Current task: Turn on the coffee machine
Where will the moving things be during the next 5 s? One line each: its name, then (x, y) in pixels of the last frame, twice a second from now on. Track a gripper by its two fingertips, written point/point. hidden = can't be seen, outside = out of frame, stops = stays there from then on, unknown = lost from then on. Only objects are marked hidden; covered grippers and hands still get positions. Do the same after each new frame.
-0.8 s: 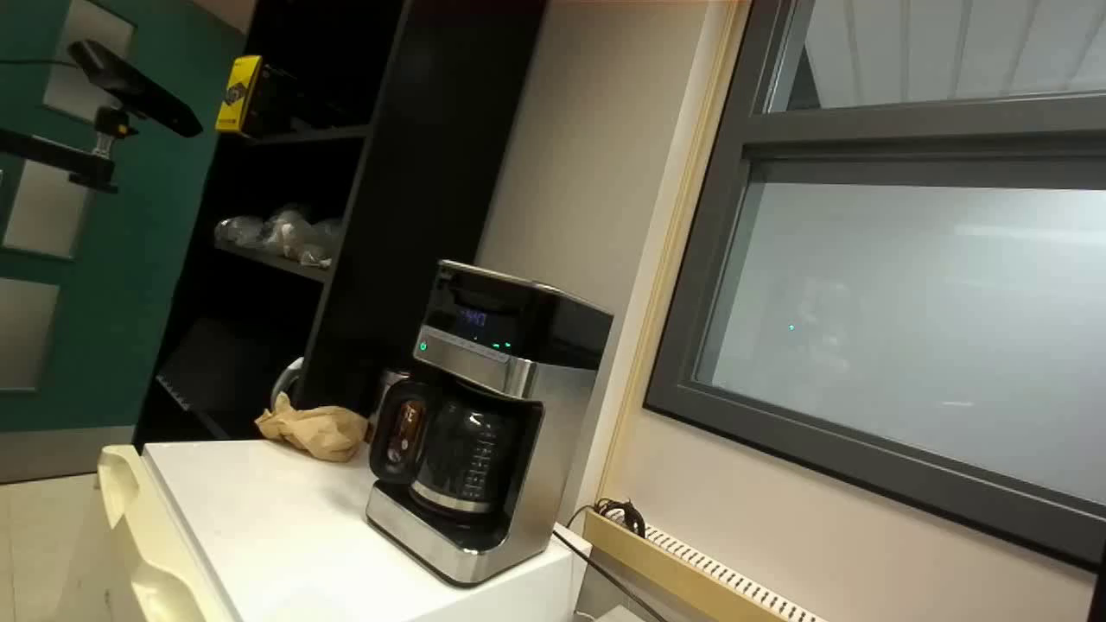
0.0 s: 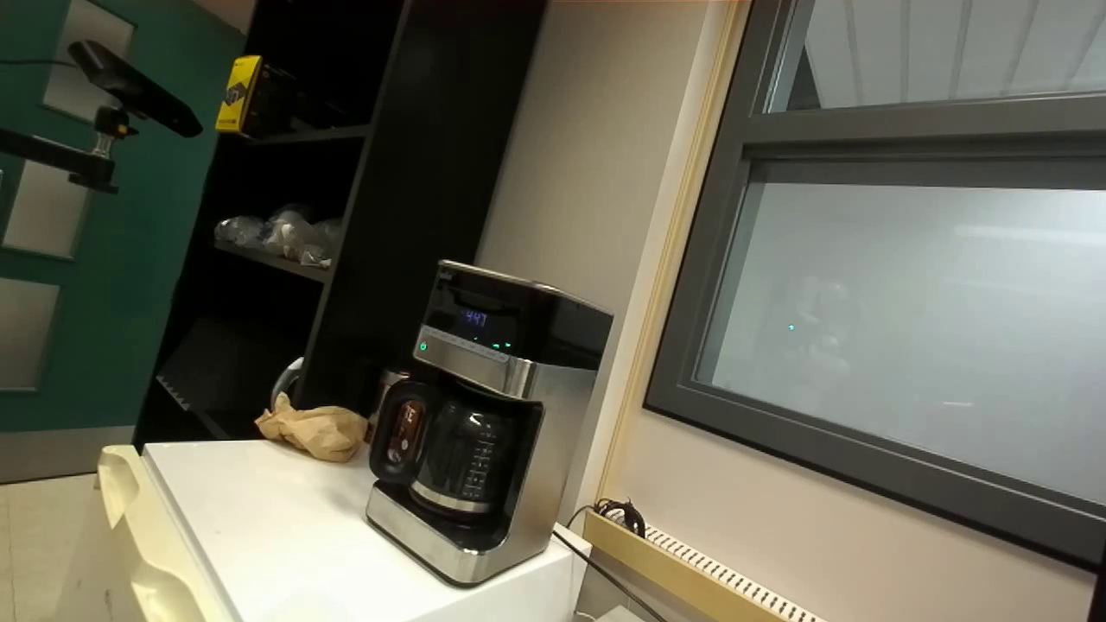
gripper: outside outside outside outside (266, 212)/(242, 213) (398, 297)/(397, 296) (454, 330)/(453, 330) (476, 351)/(475, 350) (489, 357)/(487, 356) (496, 364)/(494, 363) (498, 369)/(497, 368)

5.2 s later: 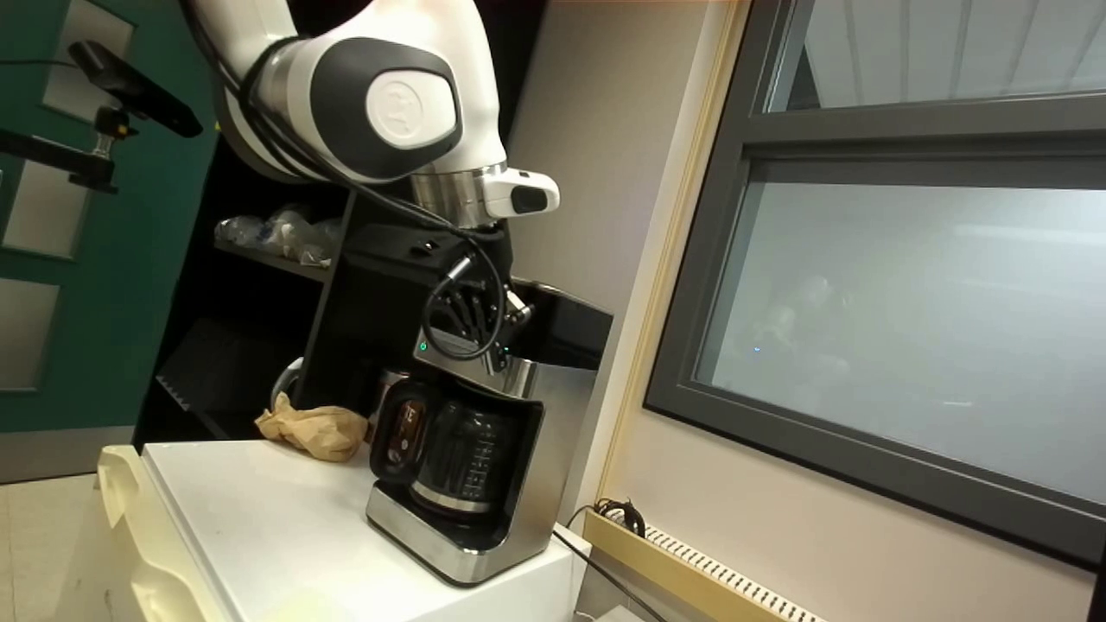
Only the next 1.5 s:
gripper: (498, 371)/(496, 371) (480, 362)/(479, 362) (422, 355)/(420, 355) (371, 363)/(370, 363)

